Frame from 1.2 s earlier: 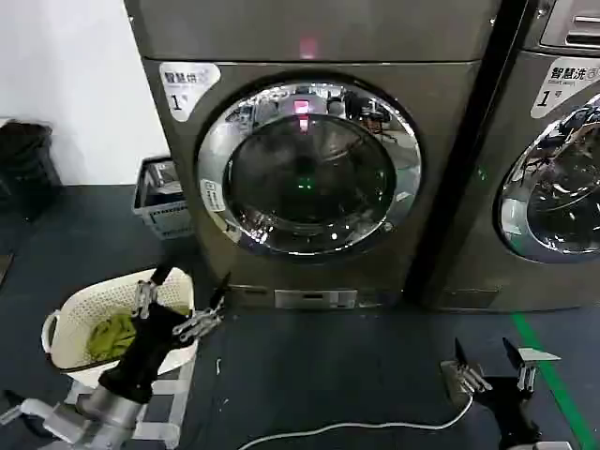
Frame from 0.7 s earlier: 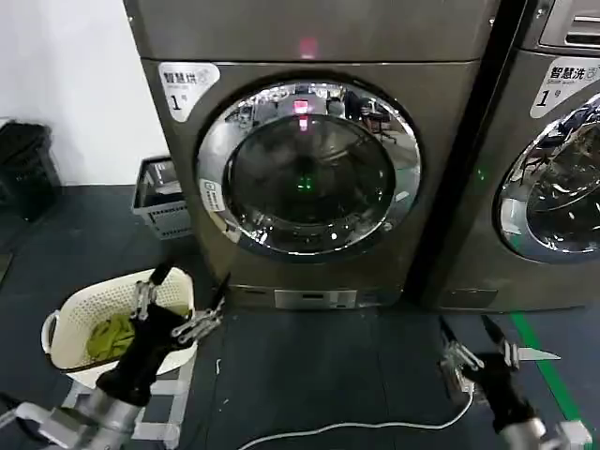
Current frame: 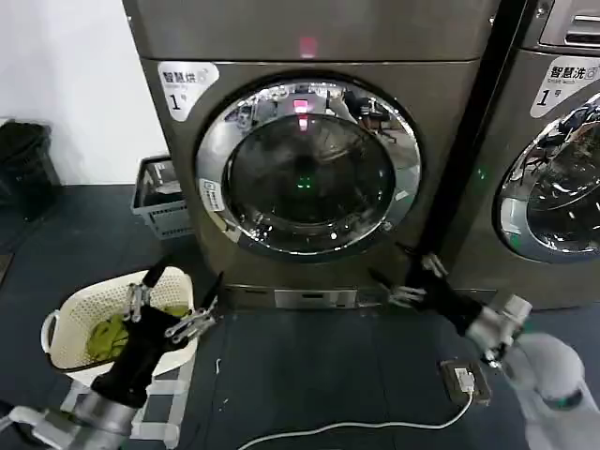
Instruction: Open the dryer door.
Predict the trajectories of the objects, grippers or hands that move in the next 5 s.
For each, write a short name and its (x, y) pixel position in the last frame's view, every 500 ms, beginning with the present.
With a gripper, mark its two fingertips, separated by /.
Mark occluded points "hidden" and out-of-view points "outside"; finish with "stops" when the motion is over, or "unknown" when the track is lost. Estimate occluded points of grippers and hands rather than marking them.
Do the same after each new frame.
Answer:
round chrome-rimmed dryer door: (308, 170) (308, 170) (308, 170) (308, 170) (308, 170) (306, 174) (302, 188) (301, 203) (310, 216) (322, 228) (334, 239)
left gripper: (170, 256)/(223, 272) (162, 251)/(214, 269) (167, 257)/(222, 274) (170, 262)/(223, 281) (171, 263)/(223, 282) (166, 263)/(214, 282) (133, 251)/(176, 273) (116, 228)/(157, 242) (151, 224)/(184, 241) (204, 228)/(230, 251) (263, 234)/(281, 264)
right gripper: (368, 270)/(395, 243) (308, 247)/(333, 218) (256, 228)/(281, 202) (220, 219)/(245, 194) (205, 216)/(229, 191) (198, 227)/(220, 196) (204, 276)/(218, 228) (215, 312)/(223, 255) (245, 340)/(248, 282) (302, 344)/(306, 290) (373, 332)/(383, 286)

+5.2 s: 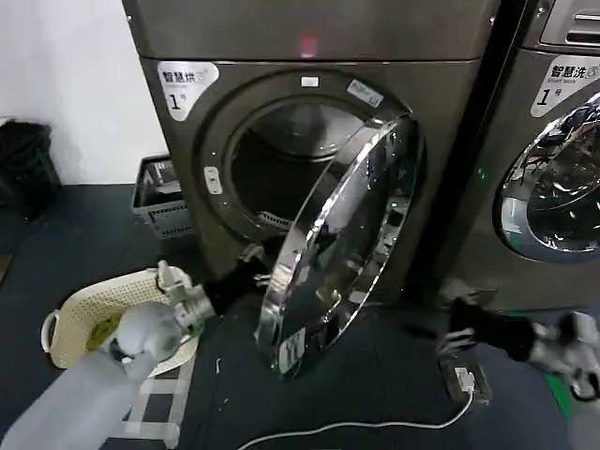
round chrome-rimmed dryer door: (339, 243) (403, 262) (466, 281) (511, 278) (527, 249) (531, 233) (532, 226) stops
left gripper: (287, 236)/(302, 269) (343, 252)/(362, 288) (399, 268)/(423, 307) (452, 253)/(473, 306) (477, 244)/(503, 284) (480, 223)/(512, 260) (438, 215)/(470, 254) (336, 230)/(361, 274) (233, 245)/(252, 295) (127, 272)/(132, 317) (77, 293)/(77, 335)

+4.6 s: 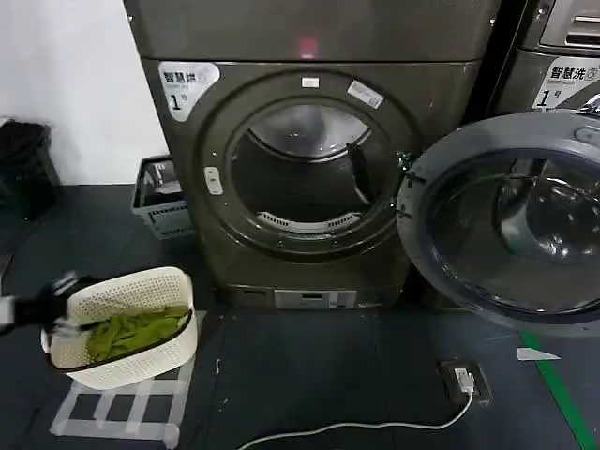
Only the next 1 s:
left gripper: (105, 279)/(106, 322) (70, 296)/(69, 338) (68, 298)/(67, 340)

